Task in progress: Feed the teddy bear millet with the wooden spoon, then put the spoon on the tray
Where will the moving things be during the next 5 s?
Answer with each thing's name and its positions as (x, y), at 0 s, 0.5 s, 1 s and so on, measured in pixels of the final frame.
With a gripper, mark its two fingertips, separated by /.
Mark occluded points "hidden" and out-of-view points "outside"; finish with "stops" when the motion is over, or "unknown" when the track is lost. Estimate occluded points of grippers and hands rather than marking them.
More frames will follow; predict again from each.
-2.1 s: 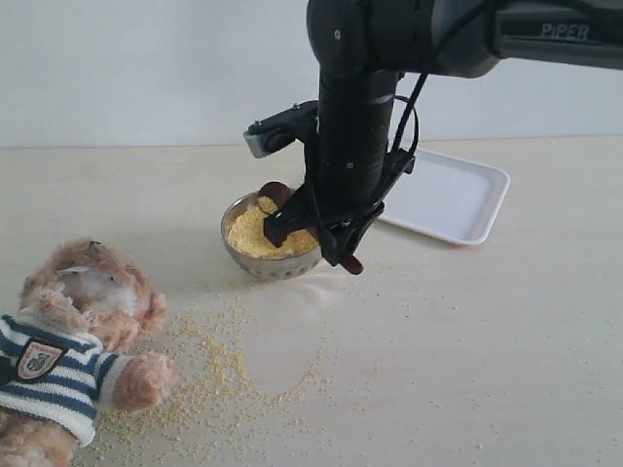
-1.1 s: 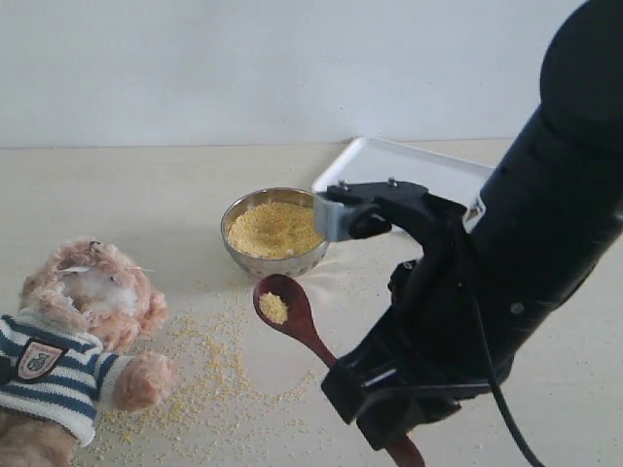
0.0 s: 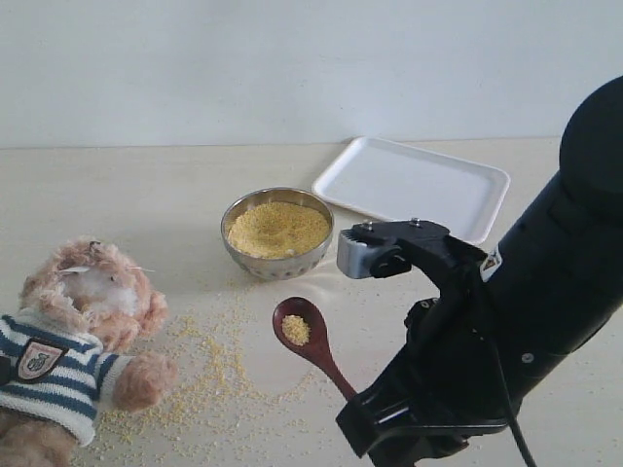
dark wooden spoon: (349, 393) (235, 367) (176, 339) (152, 310) (151, 302) hidden hidden hidden (320, 276) (409, 265) (406, 219)
right gripper: (386, 465)/(411, 461) (271, 434)/(295, 422) (213, 396)/(233, 382) (194, 355)/(208, 340) (189, 337)/(199, 319) (187, 342)/(197, 323) (216, 336)/(227, 319) (266, 319)/(281, 305) (352, 334)/(370, 323) (447, 337)/(467, 331) (435, 288)/(456, 283)

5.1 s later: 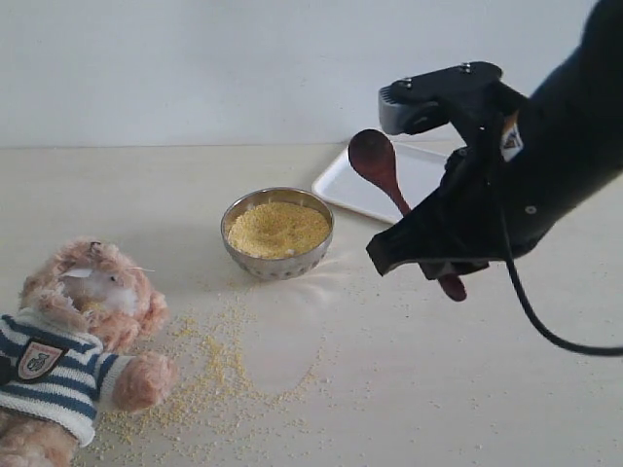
dark wooden spoon: (405, 210) (360, 190) (329, 195) (330, 206) (324, 221) (313, 236) (300, 248) (286, 251) (295, 253) (300, 231) (307, 221)
steel bowl of millet: (277, 233) (277, 233) (277, 233) (277, 233) (277, 233) (277, 233) (275, 236) (270, 237) (269, 238) (266, 239) (264, 240)
right gripper: (432, 278)/(454, 273) (393, 223)/(403, 208) (358, 217)/(366, 201) (360, 222)/(367, 205) (356, 237)/(363, 219) (349, 253)/(355, 235) (334, 269)/(341, 251) (317, 276)/(325, 260) (331, 283)/(340, 269) (334, 265)/(344, 252) (339, 259)/(351, 247)

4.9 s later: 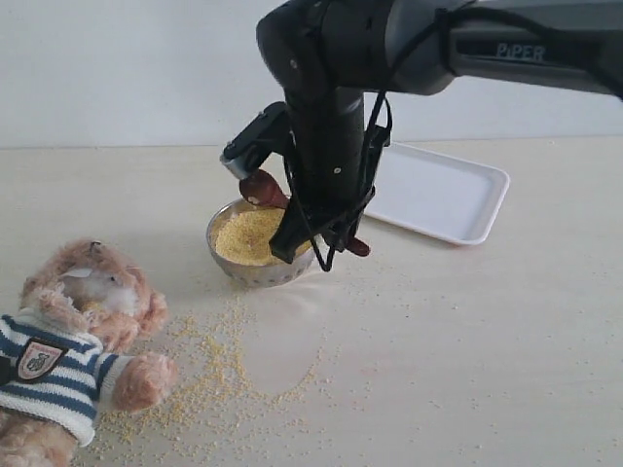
dark wooden spoon: (304, 213) (322, 250) (331, 329) (390, 390) (414, 370) (466, 361) (459, 347) (463, 353) (458, 345) (418, 369) (441, 363)
right gripper: (337, 250)/(348, 238) (350, 295)/(365, 284) (370, 400)/(392, 387) (450, 465)/(475, 465) (468, 465)/(494, 465) (506, 465)/(532, 465) (479, 465)/(507, 465) (488, 465)/(515, 465) (477, 465)/(504, 465) (450, 465)/(476, 465) (478, 465)/(504, 465)

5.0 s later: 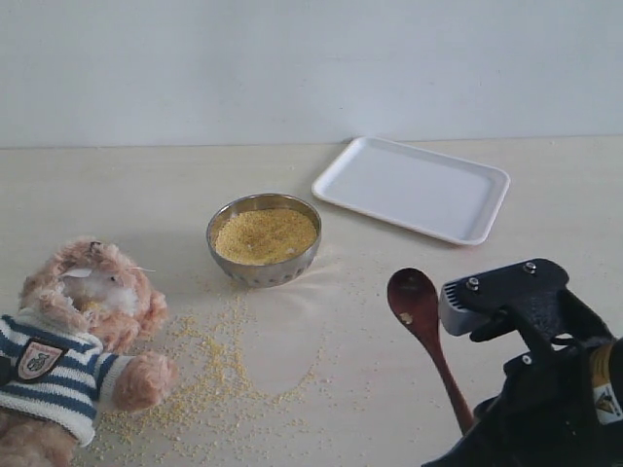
dark wooden spoon: (441, 363) (480, 348) (499, 343) (493, 377) (436, 386) (330, 346) (190, 299) (121, 292) (136, 283) (161, 304) (156, 240)
right gripper: (478, 465)/(504, 465) (517, 465)/(543, 462) (534, 465)/(561, 459) (537, 465)/(563, 465) (497, 465)/(522, 465) (381, 421)/(404, 413) (227, 365)/(248, 352) (161, 348)/(179, 332) (176, 320)/(186, 299) (197, 337)/(206, 313) (197, 297)/(211, 277)

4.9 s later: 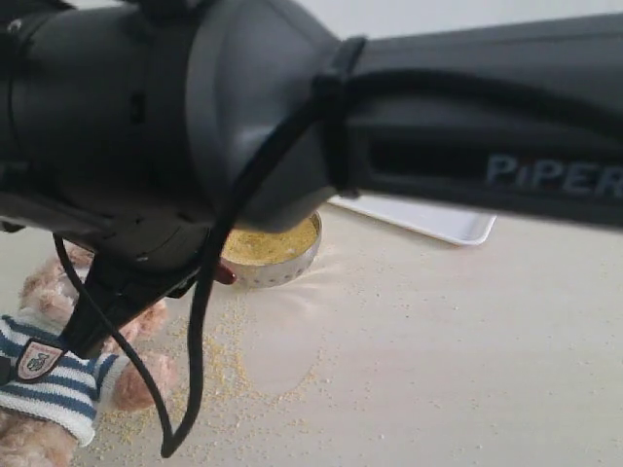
dark wooden spoon: (136, 236) (236, 254) (371, 211) (451, 164) (442, 166) (433, 179) (421, 186) stops
right gripper: (178, 290)/(191, 270) (273, 323)/(290, 309) (386, 281)/(404, 274) (446, 220)/(463, 219) (433, 209)/(448, 209) (423, 216)/(438, 216) (417, 205)/(444, 209) (476, 180)/(509, 179) (578, 222)/(621, 235) outside outside

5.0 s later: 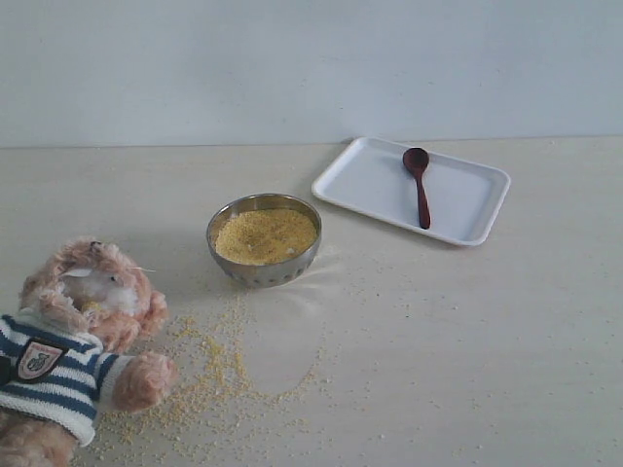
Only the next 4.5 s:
teddy bear in striped sweater: (66, 364) (66, 364) (66, 364) (68, 362) (73, 358) (78, 354) (85, 338) (97, 326) (92, 327) (92, 327)
left gripper: (14, 370)/(8, 404) (14, 370)/(8, 404) (14, 370)/(8, 404) (19, 366)/(13, 400) (32, 359)/(25, 392) (44, 351)/(37, 384) (60, 332)/(52, 364) (84, 313)/(73, 343) outside outside

